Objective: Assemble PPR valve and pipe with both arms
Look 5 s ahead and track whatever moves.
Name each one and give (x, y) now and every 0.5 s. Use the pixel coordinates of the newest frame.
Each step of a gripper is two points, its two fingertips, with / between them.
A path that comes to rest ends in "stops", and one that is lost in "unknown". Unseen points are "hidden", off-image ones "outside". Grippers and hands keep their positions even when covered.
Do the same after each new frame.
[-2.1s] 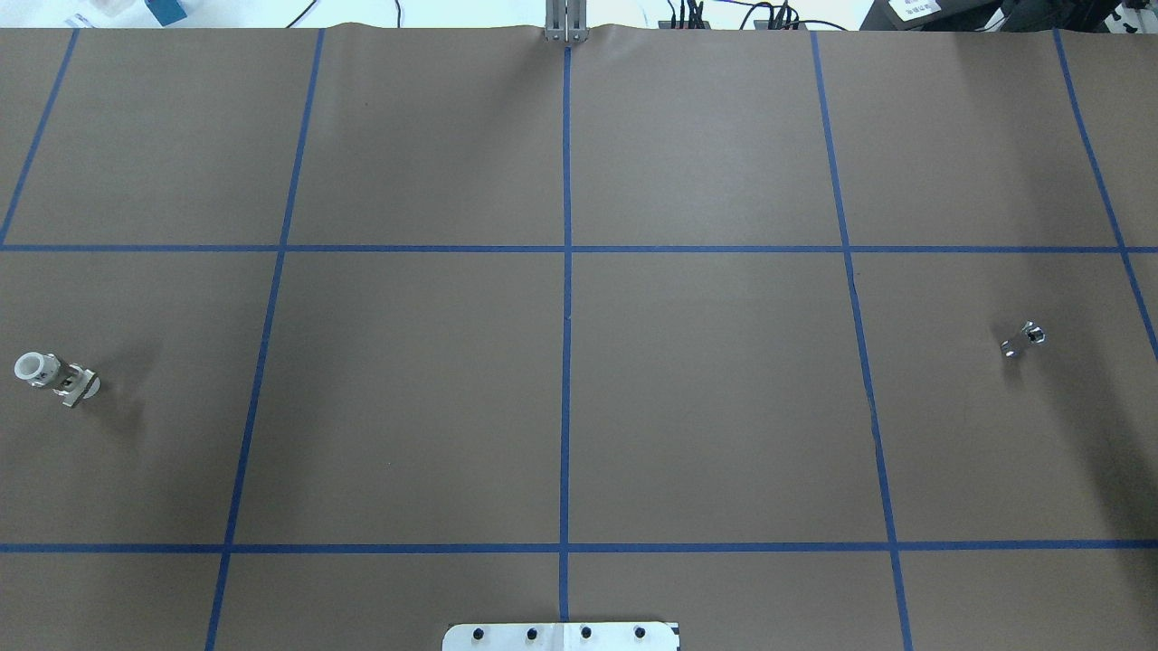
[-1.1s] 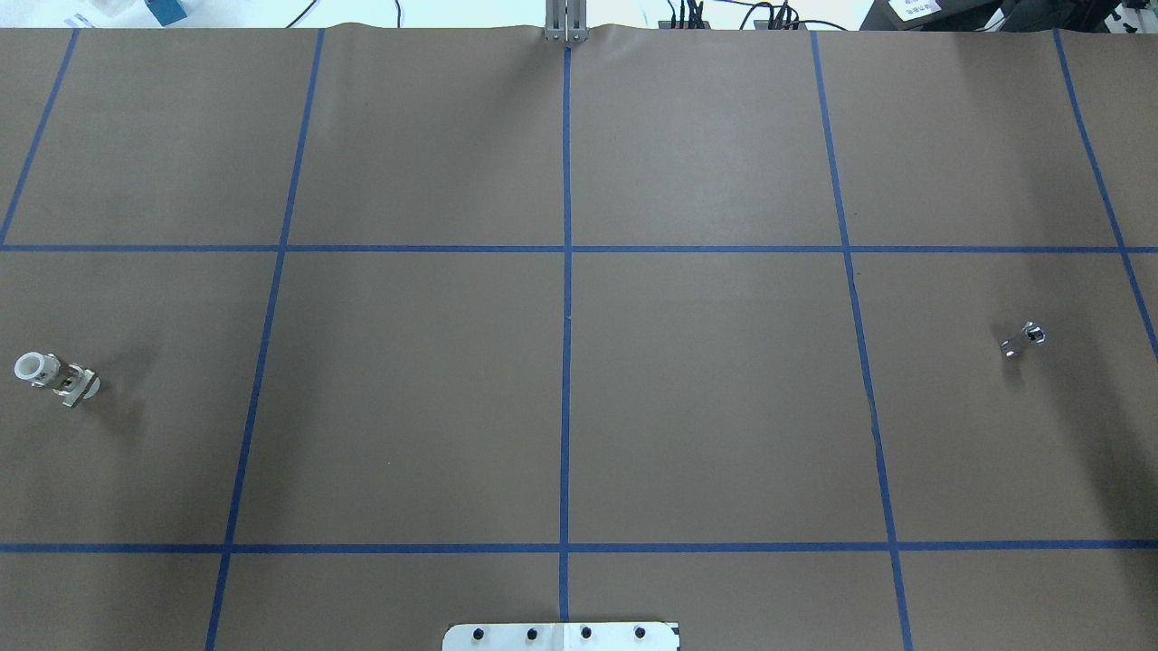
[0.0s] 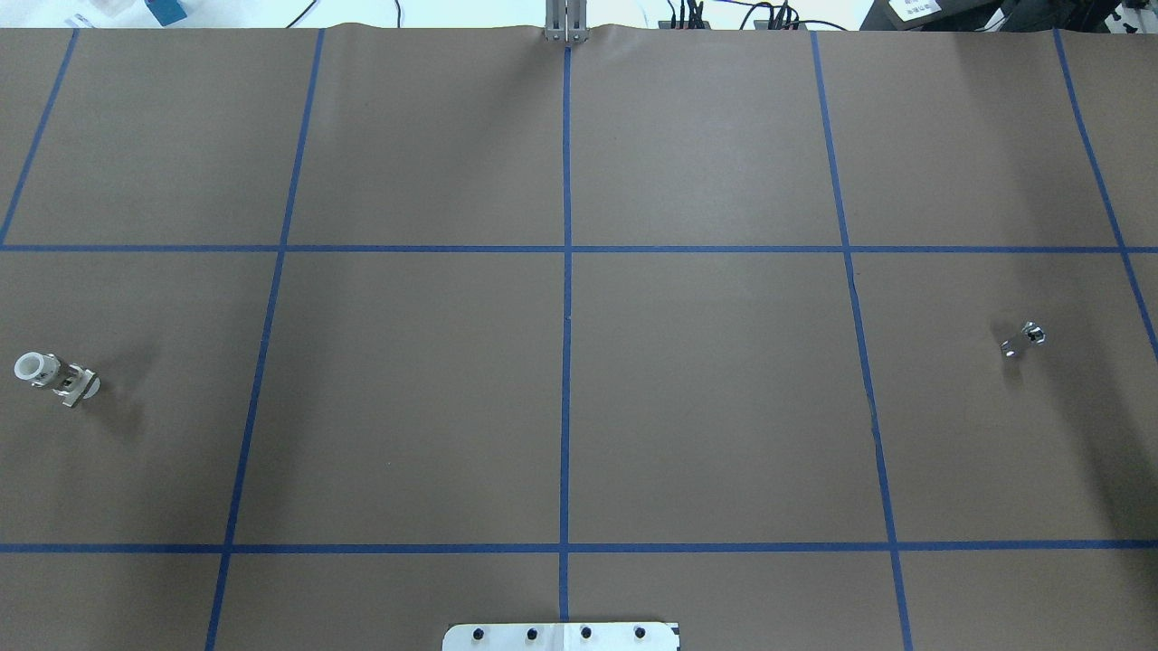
white PPR valve: (56, 378) (56, 378) (56, 378) (56, 378) (56, 378) (56, 378) (56, 378) (62, 375) (96, 348) (283, 277) (472, 232)
robot's left gripper: outside outside outside/(39, 326) outside/(67, 355) (0, 363)/(67, 367) (4, 368)/(66, 372) (16, 371)/(63, 373) (34, 367)/(62, 368) (69, 340)/(98, 340) (259, 274)/(289, 270) (458, 222)/(487, 217)

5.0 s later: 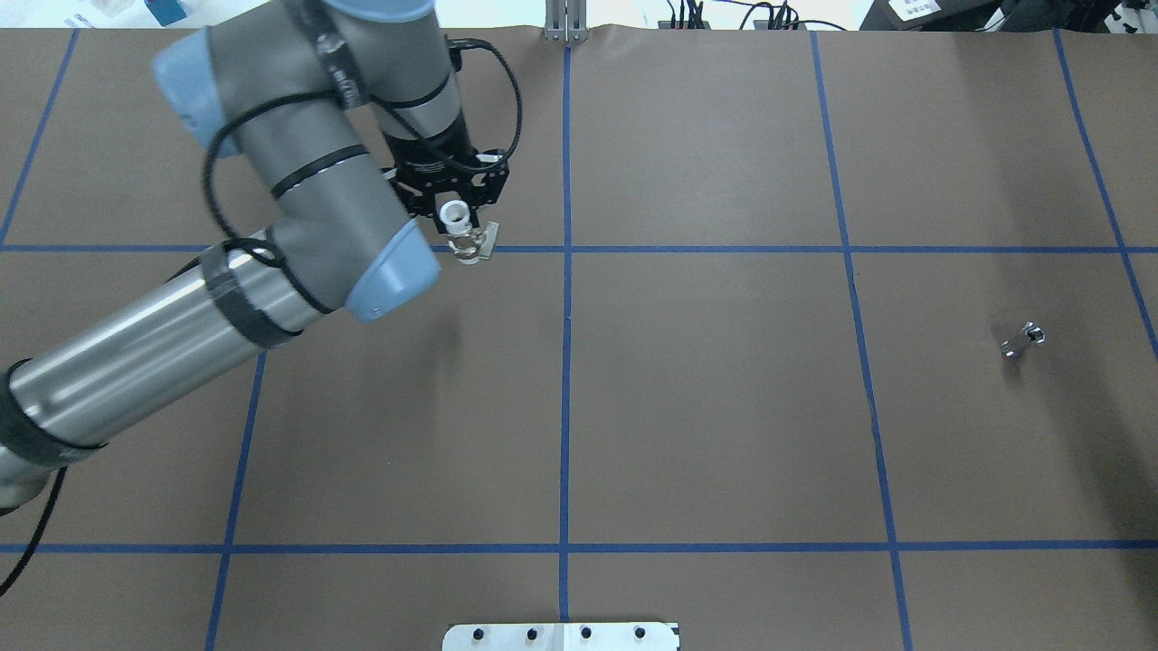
white PPR valve: (465, 233) (545, 219) (565, 232) (569, 239) (573, 247) (574, 249) stops
robot's left gripper: (446, 225)/(476, 221) (525, 214)/(552, 209) (544, 231)/(570, 227) (550, 240)/(576, 235) (553, 245)/(579, 241) (554, 247)/(580, 243) (550, 250)/(582, 245) (553, 245)/(596, 238) (462, 261)/(516, 253) (320, 279)/(376, 276) (293, 285)/(349, 282)
robot's right gripper: outside outside outside outside outside outside outside outside (1096, 303)/outside (1035, 333)/(1099, 325) (1013, 335)/(1076, 327)

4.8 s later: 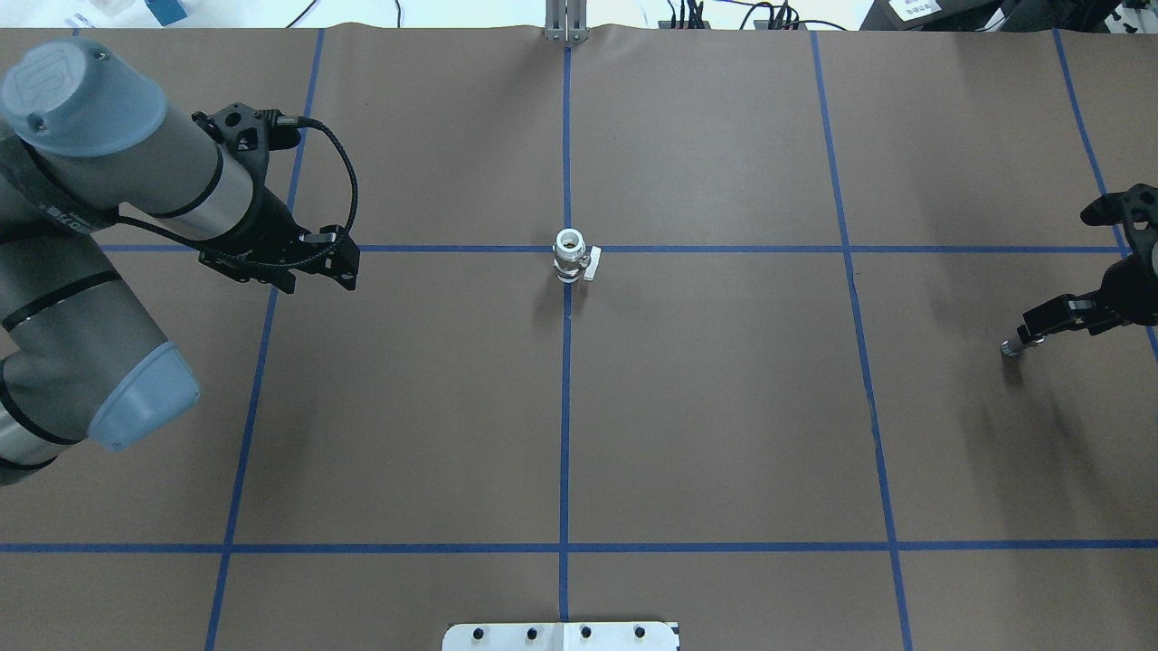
small chrome pipe fitting: (1022, 340) (1022, 340) (1022, 340) (1022, 340) (1012, 331) (986, 309) (961, 287) (829, 238) (694, 216) (600, 217) (568, 219)
robot's left gripper: (296, 284)/(352, 282) (292, 285)/(349, 282) (293, 285)/(349, 282) (293, 285)/(349, 282) (292, 285)/(349, 282) (293, 284)/(349, 281) (275, 284)/(331, 281) (193, 284)/(249, 287) (121, 286)/(178, 294) (98, 289)/(155, 299) (81, 290)/(139, 301)
robot's right gripper: (1022, 337)/(1086, 329) (1001, 338)/(1063, 329) (1000, 341)/(1061, 333) (1003, 344)/(1058, 337) (1010, 344)/(1043, 340) (1012, 339)/(1030, 337) (960, 295)/(978, 294) (829, 223)/(849, 225) (679, 220)/(700, 224) (581, 217)/(602, 222) (556, 221)/(577, 226)

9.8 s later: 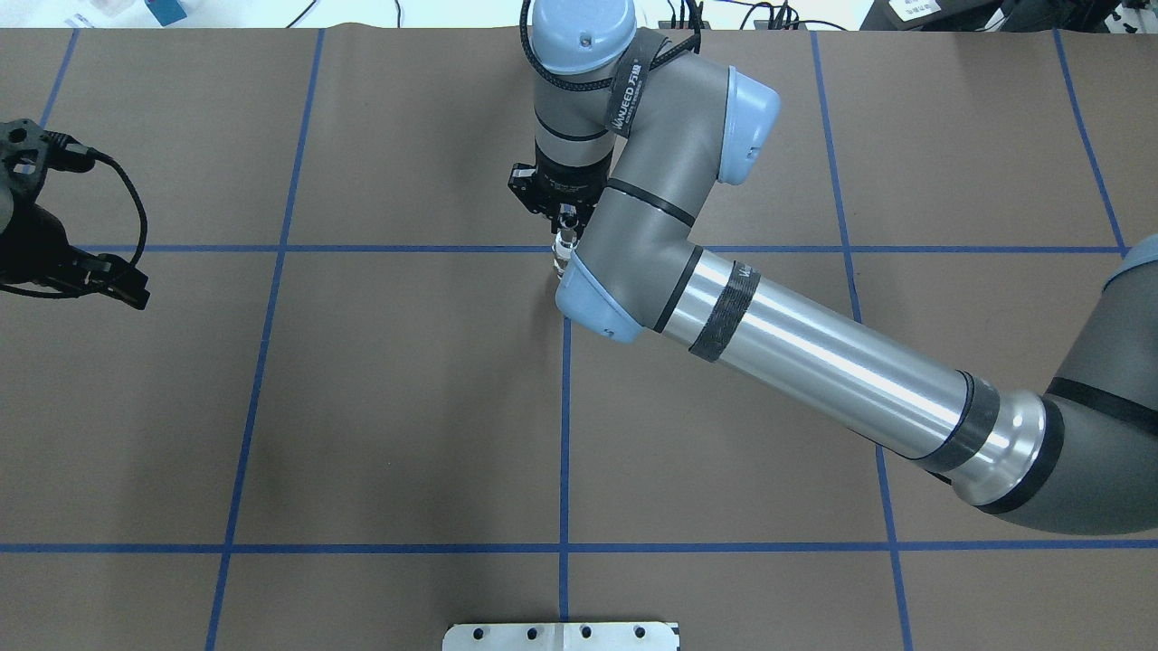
robot's left gripper: (83, 288)/(144, 300) (84, 288)/(144, 299) (83, 288)/(144, 300) (84, 288)/(145, 300) (84, 288)/(145, 299) (84, 288)/(145, 299) (83, 287)/(144, 299) (40, 274)/(100, 287) outside outside outside
robot's right gripper: (560, 230)/(580, 234) (559, 231)/(579, 235) (549, 228)/(589, 236) (551, 229)/(591, 237) (552, 229)/(592, 238) (543, 218)/(586, 228) (628, 211)/(676, 223) (823, 212)/(872, 214) (1012, 205)/(1066, 201) (1139, 239)/outside outside

